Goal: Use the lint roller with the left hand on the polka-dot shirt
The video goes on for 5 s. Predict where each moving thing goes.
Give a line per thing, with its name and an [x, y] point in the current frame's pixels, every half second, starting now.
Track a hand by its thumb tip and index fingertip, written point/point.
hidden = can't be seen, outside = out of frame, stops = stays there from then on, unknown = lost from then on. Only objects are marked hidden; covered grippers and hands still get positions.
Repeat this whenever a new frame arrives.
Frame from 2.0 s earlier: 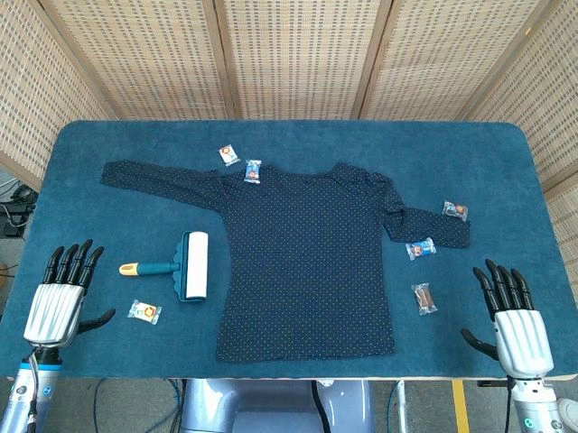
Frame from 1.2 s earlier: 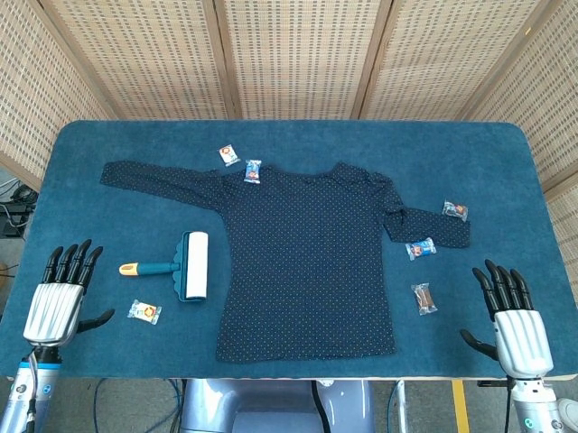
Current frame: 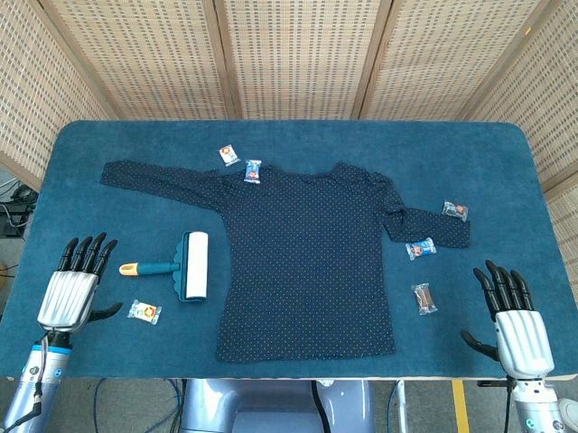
teal lint roller: [173, 267] [173, 267] [173, 267] [173, 267] [173, 267] [173, 267] [173, 267] [176, 267] [176, 257] [189, 242] [218, 241]
left robot hand: [122, 303]/[117, 241] [127, 295]/[125, 232] [131, 279]/[132, 247] [135, 271]/[135, 255] [138, 274]/[136, 257] [147, 274]/[145, 257] [149, 276]/[150, 259] [153, 279]/[154, 263] [150, 269]/[152, 251] [161, 253]/[165, 237] [196, 246]/[201, 230]
right robot hand: [461, 331]/[474, 269] [459, 332]/[472, 270] [460, 331]/[473, 268] [461, 329]/[474, 267] [461, 329]/[474, 267] [461, 328]/[476, 267] [461, 328]/[474, 266] [461, 327]/[476, 265] [464, 327]/[480, 264] [469, 323]/[488, 261] [473, 321]/[493, 259]

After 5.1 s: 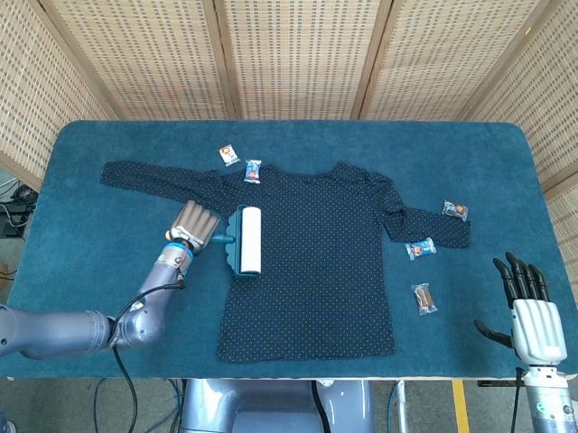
teal lint roller: [225, 241] [227, 244] [237, 250] [257, 250] [279, 251] [252, 252] [242, 250] [253, 250] [284, 258] [261, 255] [229, 253]
left robot hand: [204, 245]/[209, 229] [183, 222]/[215, 235] [200, 223]/[229, 239] [224, 220]/[250, 239] [248, 221]/[273, 240] [220, 221]/[245, 240] [210, 219]/[236, 238] [222, 219]/[246, 239] [255, 228]/[278, 249] [230, 225]/[255, 244] [192, 224]/[221, 241]
right robot hand: [474, 320]/[494, 259] [477, 319]/[499, 258] [480, 318]/[502, 256] [481, 318]/[505, 255] [485, 317]/[510, 254] [479, 318]/[502, 257] [476, 319]/[498, 257] [475, 319]/[498, 257] [479, 318]/[502, 256] [477, 319]/[499, 257] [471, 322]/[491, 260]

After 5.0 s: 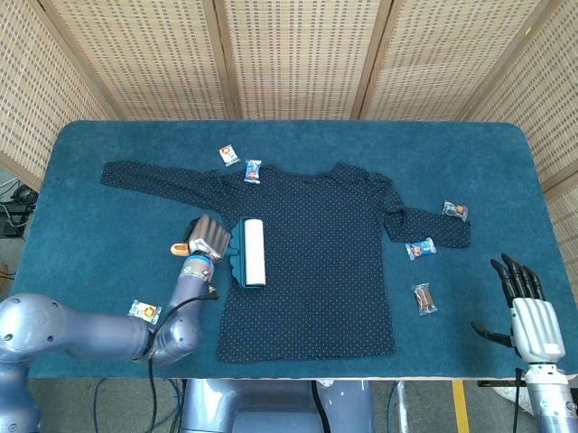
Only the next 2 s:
teal lint roller: [229, 253] [201, 243] [178, 247] stops
left robot hand: [192, 224]/[221, 241] [174, 256]/[182, 238] [153, 261]/[163, 230] [154, 265]/[168, 211] [159, 269]/[168, 208]
right robot hand: [471, 322]/[491, 260] [464, 327]/[479, 264] stops

